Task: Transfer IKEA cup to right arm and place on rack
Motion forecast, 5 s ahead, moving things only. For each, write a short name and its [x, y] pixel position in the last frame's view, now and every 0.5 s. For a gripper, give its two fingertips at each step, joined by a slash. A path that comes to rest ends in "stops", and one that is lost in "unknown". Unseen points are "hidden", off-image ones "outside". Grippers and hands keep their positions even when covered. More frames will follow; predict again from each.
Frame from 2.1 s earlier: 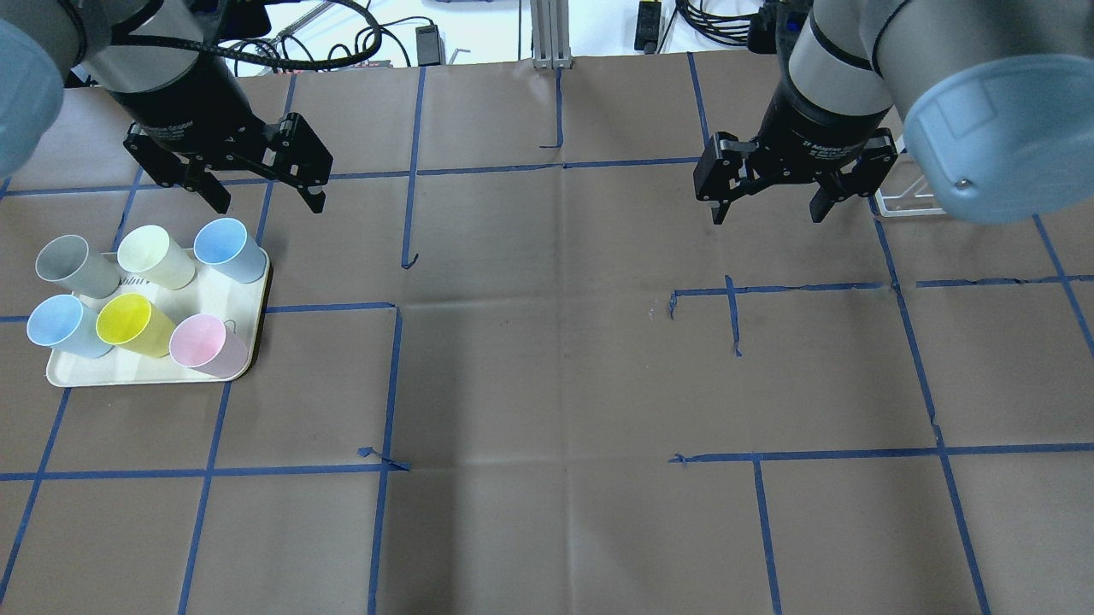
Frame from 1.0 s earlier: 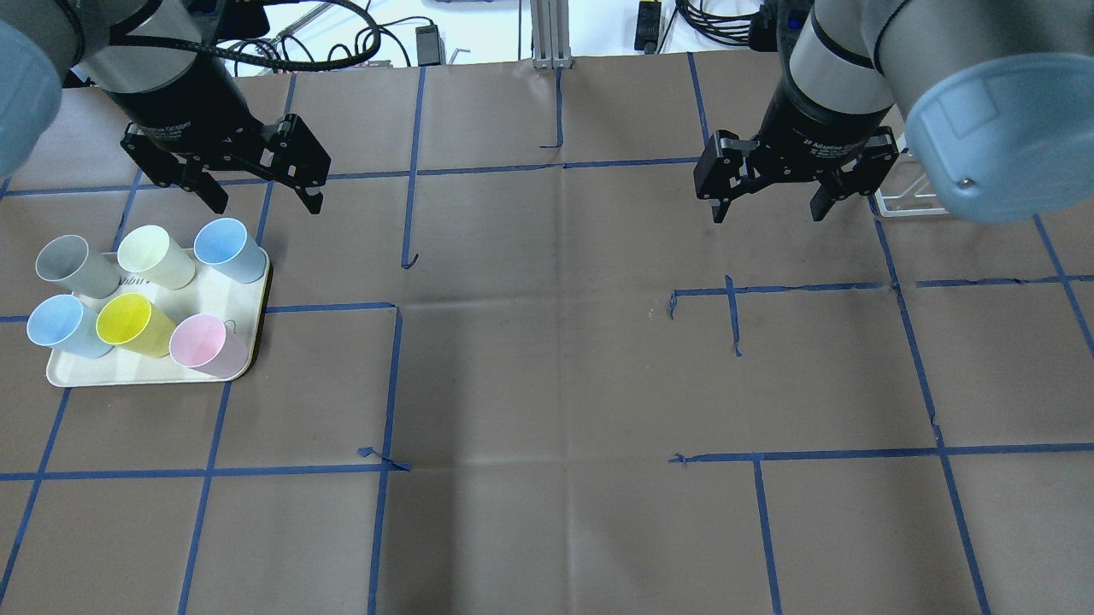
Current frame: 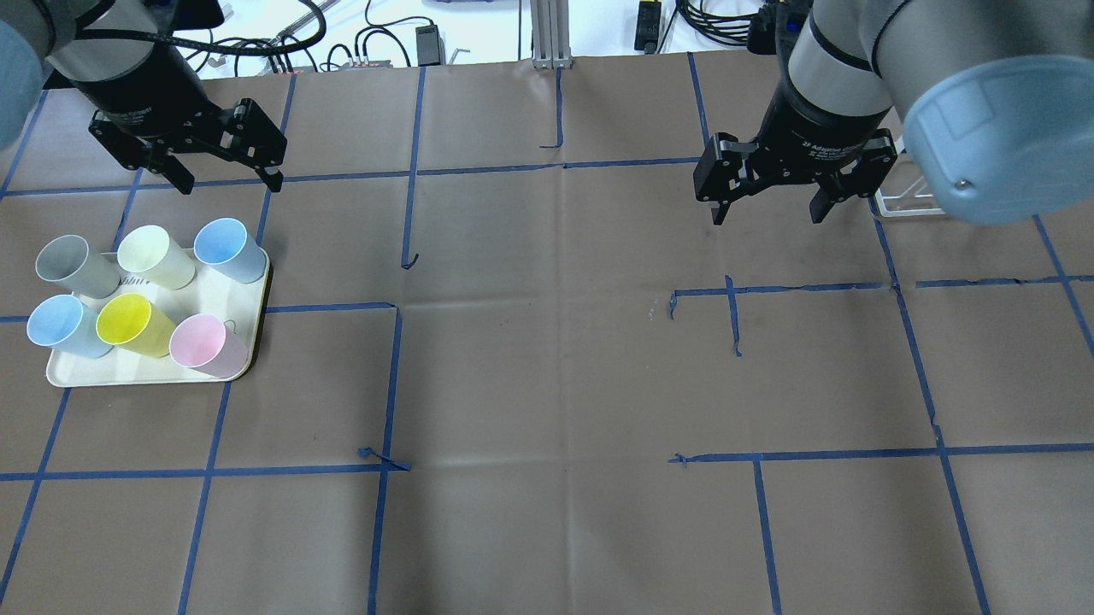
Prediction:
robot's left gripper: [195, 188]/[277, 186] [178, 170]/[251, 168] [148, 168]/[217, 166] [170, 193]/[235, 191] [202, 219]/[262, 218] [220, 236]/[278, 235] [228, 245]/[284, 244] [219, 249]/[275, 247] [218, 251]/[270, 248] [233, 252]/[260, 251] [238, 246]/[239, 246]

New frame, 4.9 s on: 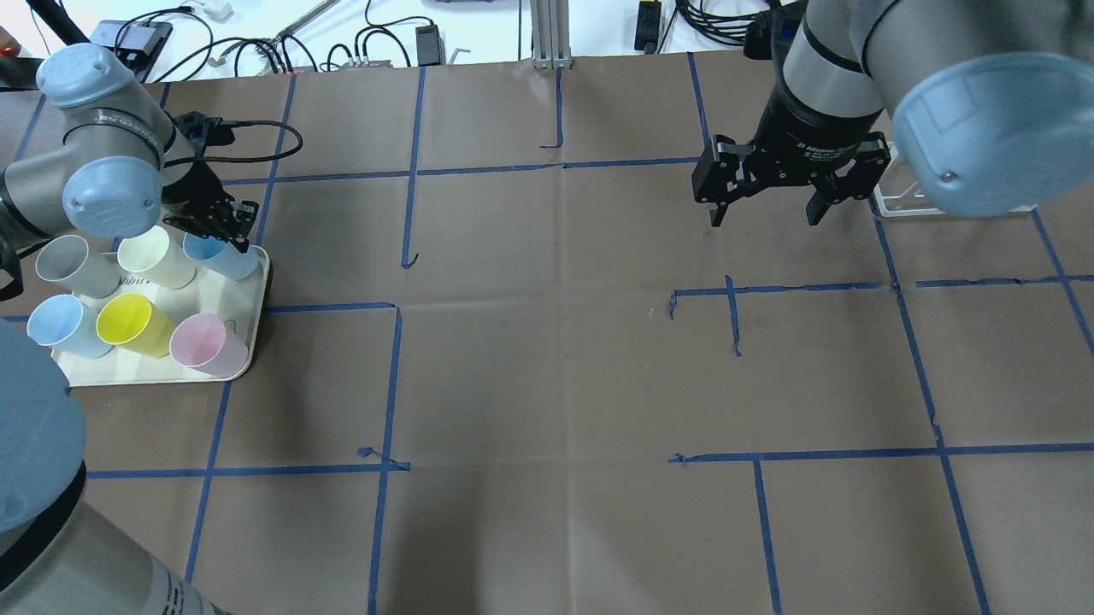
light blue cup: [221, 253] [211, 241] [203, 223] [203, 193] [232, 174] [309, 167] [385, 161] [429, 153] [460, 146] [491, 138] [507, 158]
robot's left gripper: [241, 248]/[243, 248] [233, 238]/[234, 238] [227, 220]/[229, 220] [211, 179]/[213, 179] [264, 165]/[266, 165] [326, 161]/[328, 160] [399, 159]/[401, 159] [448, 158]/[449, 158] [478, 157]/[479, 158] [500, 158]/[501, 159] [513, 182]/[514, 184]
robot's right gripper: [717, 220]/[805, 220] [717, 218]/[805, 218] [717, 216]/[806, 217] [714, 194]/[801, 196] [689, 121]/[768, 134] [642, 103]/[704, 144] [577, 157]/[623, 211] [546, 203]/[587, 259] [568, 193]/[606, 251] [630, 136]/[656, 203] [641, 113]/[652, 189]

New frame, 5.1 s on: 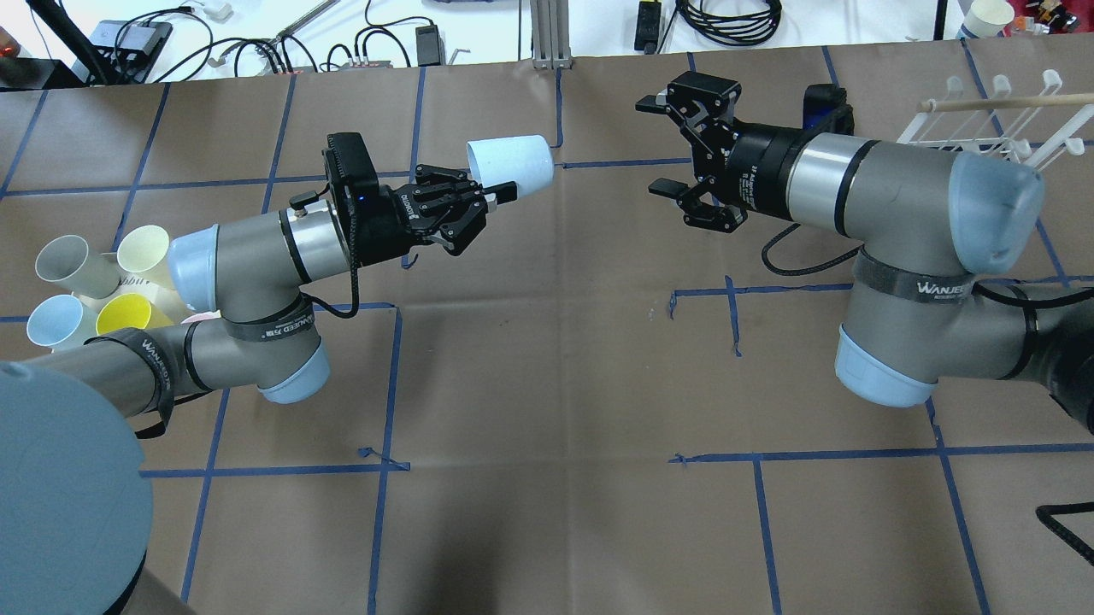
light blue cup: [511, 166] [543, 165] [559, 166] stops
robot's left gripper: [516, 185]/[516, 187] [547, 184]/[548, 185] [570, 186]/[571, 187] stops
robot's right gripper: [642, 105]/[652, 182] [627, 109]/[637, 183] [620, 123]/[629, 194] [625, 139]/[630, 211] [626, 130]/[623, 204] [606, 136]/[606, 209] [598, 126]/[600, 198] [587, 118]/[591, 189] [577, 114]/[583, 187] [566, 125]/[573, 193] [564, 120]/[570, 189]

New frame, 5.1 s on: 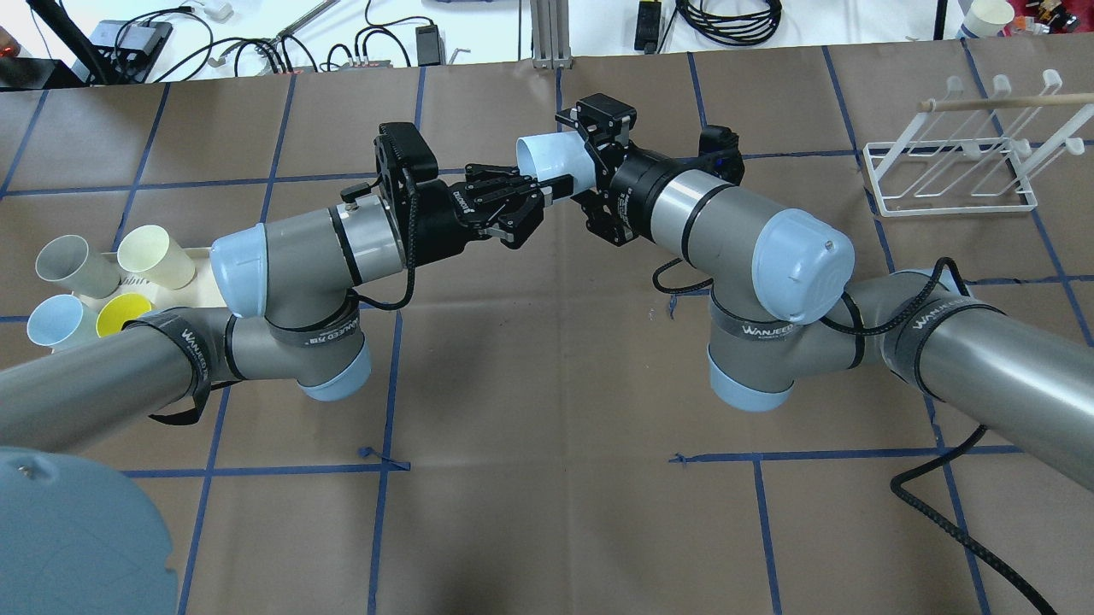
light blue cup: [562, 162] [562, 159] [562, 159] [575, 154] [592, 146] [637, 132] [717, 112] [804, 93] [892, 65] [944, 36] [968, 21]
robot's left gripper: [571, 181]/[572, 182] [571, 180]/[572, 181] [571, 180]/[572, 181] [548, 165]/[577, 191] [496, 133]/[535, 159] [419, 112]/[457, 119] [371, 113]/[418, 102] [334, 125]/[392, 104] [309, 157]/[378, 138] [272, 195]/[348, 178] [242, 225]/[325, 211]
robot's right gripper: [564, 116]/[569, 185] [562, 118]/[566, 177] [561, 120]/[565, 173] [560, 121]/[564, 171] [569, 114]/[574, 164] [635, 87]/[651, 128] [693, 86]/[724, 110] [787, 64]/[827, 73] [863, 47]/[908, 45] [920, 8]/outside outside

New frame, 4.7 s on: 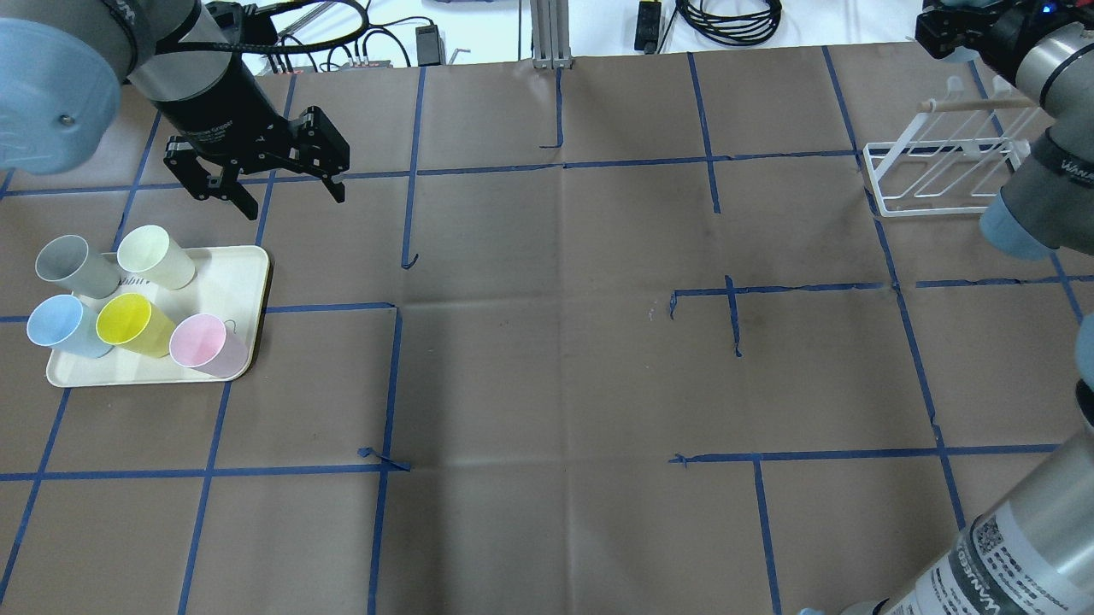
light blue cup: [962, 24] [973, 18] [972, 33] [970, 46] [966, 58] [961, 68] [946, 93] [939, 106] stops
robot's left gripper: [259, 213]/[338, 197] [239, 227]/[322, 214] [241, 217]/[323, 205] [241, 215]/[324, 206] [242, 216]/[324, 208] [242, 217]/[324, 209] [243, 217]/[325, 210] [240, 225]/[322, 218] [209, 247]/[286, 243] [147, 278]/[220, 277] [110, 293]/[182, 292]
robot's right gripper: outside outside [943, 13]/[992, 2] [939, 31]/[986, 21] [939, 43]/[984, 34] [934, 56]/[979, 48] [934, 56]/[983, 49] [931, 55]/[995, 47] [938, 45]/[1003, 37] [950, 20]/[1016, 14] outside

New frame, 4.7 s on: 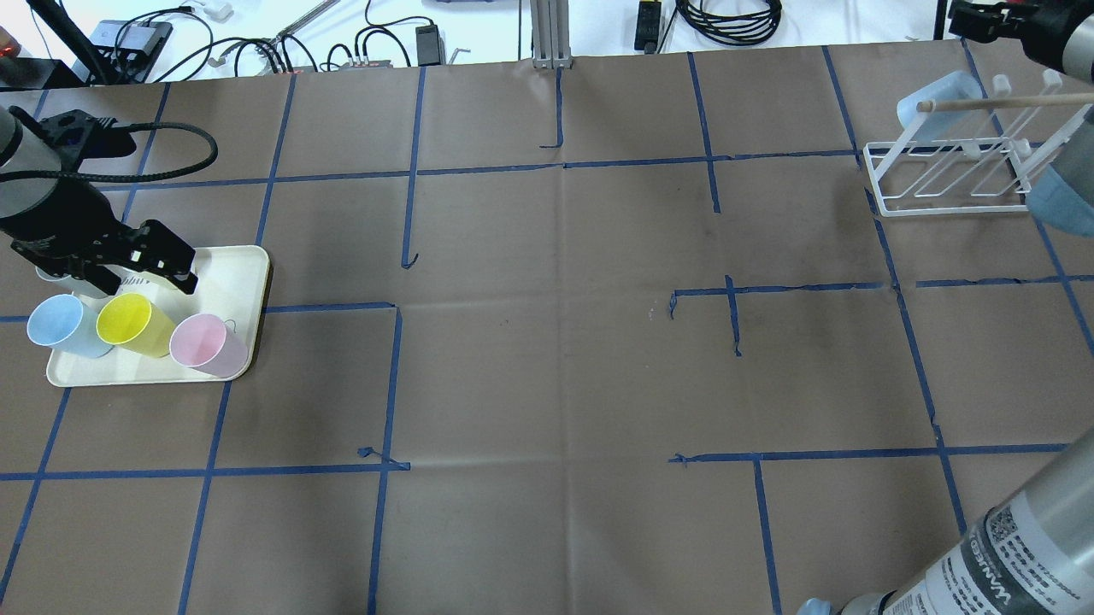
pink cup: [209, 347] [209, 347] [209, 347] [209, 348] [210, 350] [209, 352] [202, 349] [188, 333] [154, 282] [139, 229] [207, 185]
robot's left gripper: [123, 288]/[194, 287] [116, 296]/[187, 293] [153, 314]/[219, 305] [185, 336]/[247, 328] [199, 345]/[258, 338] [201, 347]/[254, 341] [215, 346]/[232, 345] [217, 331]/[219, 331] [193, 281]/[195, 281] [163, 225]/[165, 226] [229, 180]/[231, 181]
robot's right gripper: [955, 9]/[1022, 4] outside outside outside outside/[764, 7] [653, 13]/[677, 73] [617, 29]/[638, 97] [596, 9]/[612, 80] [572, 20]/[583, 90] [574, 8]/[579, 81] [574, 9]/[579, 81]

